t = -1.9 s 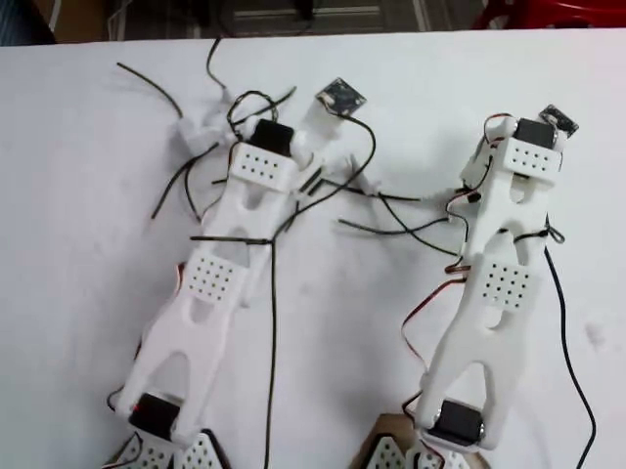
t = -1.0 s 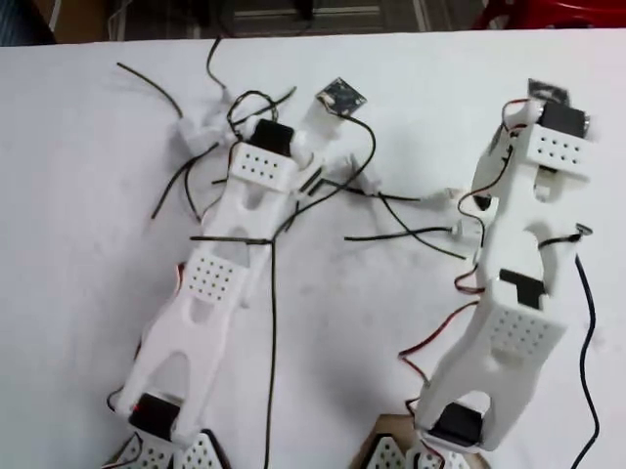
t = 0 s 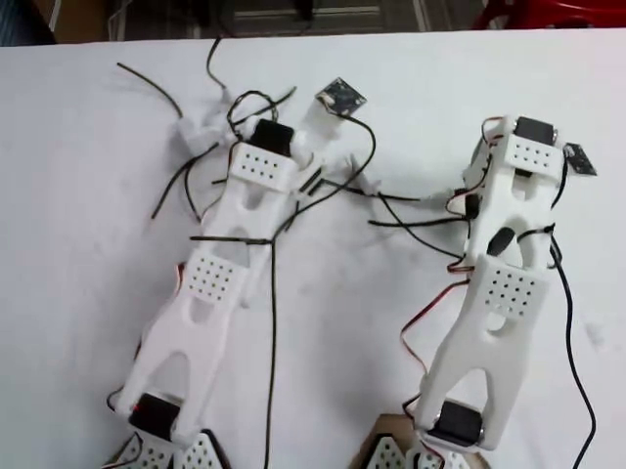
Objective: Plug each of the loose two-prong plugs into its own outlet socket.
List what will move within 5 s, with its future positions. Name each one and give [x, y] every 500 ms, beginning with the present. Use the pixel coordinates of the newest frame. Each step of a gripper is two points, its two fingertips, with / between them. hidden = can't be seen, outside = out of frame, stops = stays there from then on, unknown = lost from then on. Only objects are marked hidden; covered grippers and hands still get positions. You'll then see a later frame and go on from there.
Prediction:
white outlet socket with thick black wire: hidden hidden hidden [495, 201] [433, 189] [427, 172] [394, 170] [306, 197] [276, 217] stops
white socket and plug pair with black wires: [219, 119] [219, 119] [219, 119] [219, 119] [219, 119] [219, 119] [217, 116] [209, 106] [186, 107] [186, 107] hidden
left gripper: [280, 184]/[297, 193] [280, 184]/[297, 193] [280, 184]/[297, 193] [280, 184]/[297, 193] [278, 182]/[295, 192] [271, 178]/[288, 188] [247, 169]/[265, 177] [192, 149]/[209, 152] [162, 147]/[180, 149] [169, 141]/[188, 144] [191, 121]/[212, 124]
right gripper: [469, 215]/[492, 252] [474, 207]/[496, 240] [479, 199]/[500, 229] [483, 191]/[505, 217] [422, 179]/[447, 198] [414, 164]/[441, 181] [380, 165]/[408, 175] [293, 195]/[319, 191] [257, 217]/[296, 209] [349, 165]/[401, 168] [477, 183]/[528, 206]

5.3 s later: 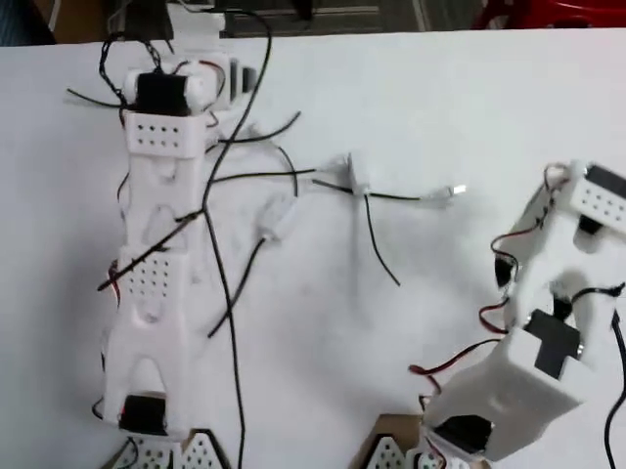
white outlet socket with thick black wire: [277, 217] [277, 217] hidden [292, 220] [294, 220] [295, 221] [295, 221] [295, 221] [295, 221] hidden hidden
white two-prong plug with black wire: [441, 195] [441, 195] [441, 195] [452, 201] hidden hidden hidden hidden [460, 206] [460, 206] hidden
white outlet socket with thin black wire: [360, 173] [360, 173] [360, 173] [371, 176] [379, 180] [380, 181] [380, 181] [380, 181] hidden [380, 181] [380, 181]
white two-prong plug with black wire: [335, 167] [335, 167] [335, 167] [343, 171] [351, 174] [352, 174] [352, 174] [352, 174] [352, 174] hidden [352, 174]
white outlet socket with black wire: hidden [178, 132] [178, 132] [190, 131] [200, 129] stops
white socket and plug pair with black wires: hidden hidden [198, 107] [209, 106] [219, 105] stops
white socket and plug pair with black wires: [238, 127] hidden hidden [256, 127] stops
left gripper: [208, 104]/[230, 107] [264, 112]/[287, 119] [301, 141]/[322, 153] [365, 192]/[386, 208] [402, 220]/[423, 239] [408, 221]/[425, 238] [411, 218]/[425, 233] [413, 208]/[428, 223] [425, 193]/[441, 210] [400, 146]/[417, 161] [370, 111]/[388, 124]
right gripper: [502, 283]/[558, 313] [507, 341]/[554, 370] [506, 344]/[553, 374] [523, 361]/[567, 391] [539, 377]/[581, 407] [541, 381]/[583, 411] [544, 379]/[586, 409] [547, 347]/[589, 377] [519, 258]/[567, 284] [487, 196]/[540, 214] [440, 190]/[492, 200]

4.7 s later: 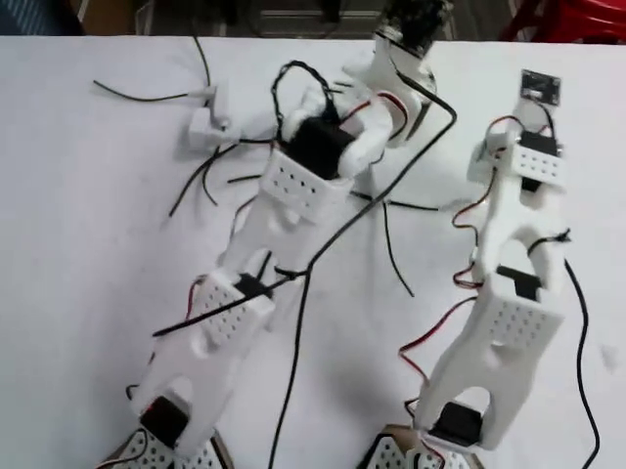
white two-prong plug with black wire: [460, 206] hidden [433, 280] [433, 283] [433, 283] hidden hidden hidden hidden hidden hidden
white outlet socket with thin black wire: [380, 181] [380, 181] [380, 184] hidden [380, 184] [380, 184] [380, 184] [379, 183] [381, 183] [383, 183] [397, 184]
white two-prong plug with black wire: hidden [352, 174] [352, 174] hidden [352, 174] [352, 174] [352, 174] [350, 176] [352, 175] [355, 174] [369, 177]
left gripper: [380, 118]/[398, 132] [363, 106]/[380, 118] [361, 104]/[379, 116] [409, 171]/[426, 188] [417, 252]/[434, 275] [412, 263]/[432, 281] [407, 275]/[430, 287] [403, 254]/[433, 271] [401, 252]/[428, 269] [399, 250]/[422, 268] [399, 247]/[416, 271]
right gripper: [473, 178]/[527, 192] [418, 197]/[468, 204] [431, 256]/[471, 257] [558, 205]/[604, 232] [560, 306]/[596, 332] [557, 313]/[591, 340] [554, 320]/[587, 347] [543, 341]/[573, 365] [539, 345]/[570, 369] [536, 350]/[566, 373] [535, 351]/[565, 374]

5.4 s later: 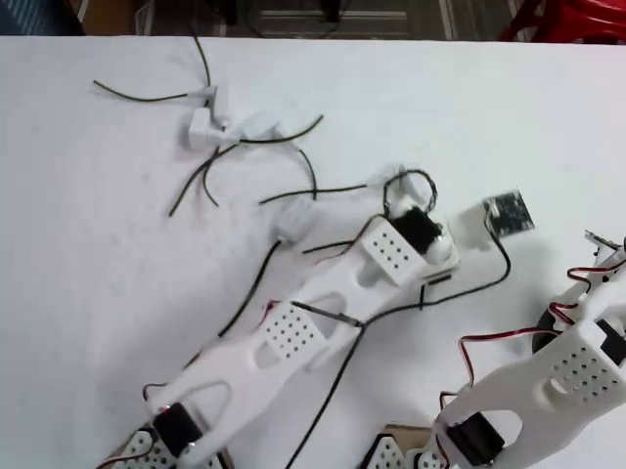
white outlet socket with thick black wire: [295, 221] [295, 221] [295, 221] [295, 221] [295, 221] [295, 221] [257, 211] [194, 196] [131, 180] [123, 179] [120, 179]
white outlet socket with thin black wire: [411, 186] [410, 180] [410, 180] [403, 181] hidden hidden hidden hidden [131, 224] [125, 225] [122, 226]
white two-prong plug with black wire: [382, 180] [382, 177] [382, 177] [378, 178] [384, 179] [377, 176] [322, 179] [238, 188] [154, 196] [151, 201] [150, 202]
white outlet socket with black wire: [202, 129] [202, 129] [202, 129] [202, 129] [202, 129] [202, 129] [197, 125] [188, 119] [180, 113] stops
white socket and plug pair with black wires: [260, 127] [260, 127] [260, 127] [260, 127] [260, 127] [260, 127] [256, 127] [249, 126] [242, 125] stops
left gripper: [398, 245]/[411, 274] [389, 240]/[404, 262] [386, 242]/[401, 264] [381, 240]/[397, 261] [376, 246]/[390, 265] [364, 245]/[378, 263] [292, 236]/[306, 249] [181, 223]/[196, 228] [70, 210]/[85, 207] [49, 215]/[72, 207] [42, 217]/[71, 204]
right gripper: [535, 351]/[565, 374] [535, 351]/[565, 374] [535, 351]/[565, 374] [535, 353]/[565, 377] [538, 357]/[568, 380] [539, 358]/[569, 381] [535, 355]/[566, 378] [529, 350]/[560, 374] [523, 346]/[554, 369] stops

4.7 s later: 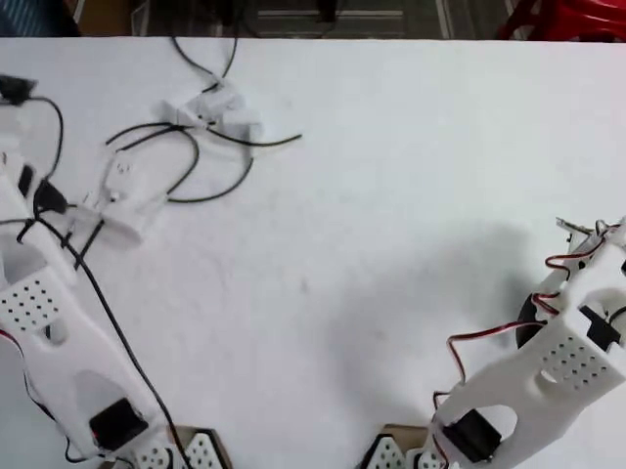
white outlet socket with thick black wire: [119, 179] [121, 179] [122, 179] [130, 192] [138, 206] [144, 219] [146, 228] [146, 228] hidden hidden hidden
white two-prong plug with black wire: [86, 212] hidden hidden hidden hidden hidden [135, 280] [135, 280] hidden hidden hidden
white outlet socket with thin black wire: [122, 226] [122, 226] [122, 226] [139, 237] [155, 249] [169, 258] [171, 259] [172, 258] [179, 253] [184, 246] [187, 234]
white two-prong plug with black wire: [150, 202] [150, 202] [150, 202] [161, 211] [171, 219] [180, 226] [179, 227] [181, 226] [188, 221] [195, 215] [196, 208]
left gripper: [41, 217]/[66, 207] [50, 222]/[79, 210] [70, 234]/[99, 225] [84, 252]/[111, 246] [98, 269]/[123, 267] [107, 286]/[131, 285] [100, 296]/[127, 292] [108, 297]/[136, 296] [117, 282]/[151, 283] [124, 271]/[164, 274] [127, 271]/[173, 285]
right gripper: [519, 344]/[550, 367] [519, 344]/[550, 367] [519, 344]/[550, 367] [521, 346]/[552, 369] [524, 347]/[554, 371] [526, 349]/[556, 373] [528, 351]/[558, 374] [528, 348]/[560, 371] [524, 339]/[561, 363] stops

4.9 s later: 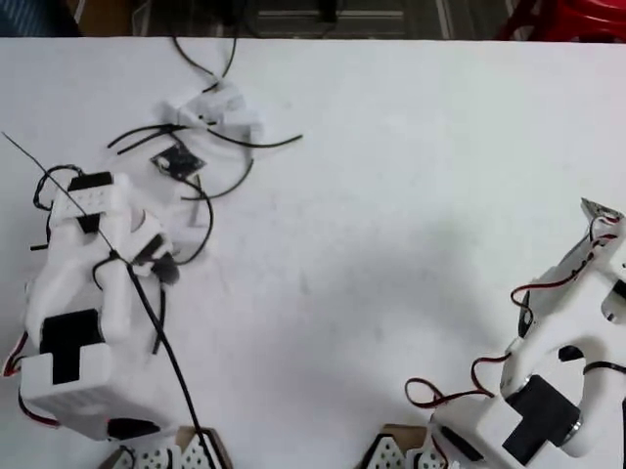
left gripper: [126, 271]/[173, 282] [134, 272]/[167, 285] [160, 271]/[185, 281] [195, 271]/[217, 279] [247, 269]/[265, 278] [286, 274]/[305, 285] [290, 277]/[309, 288] [296, 276]/[315, 288] [305, 276]/[324, 289] [329, 268]/[345, 283] [338, 244]/[354, 257]
right gripper: [522, 334]/[563, 357] [517, 341]/[557, 363] [525, 343]/[566, 367] [539, 345]/[579, 372] [544, 343]/[584, 370] [534, 336]/[575, 359] [529, 334]/[571, 356] [527, 333]/[569, 355] [527, 333]/[569, 355] [536, 328]/[578, 350] [536, 308]/[588, 326]

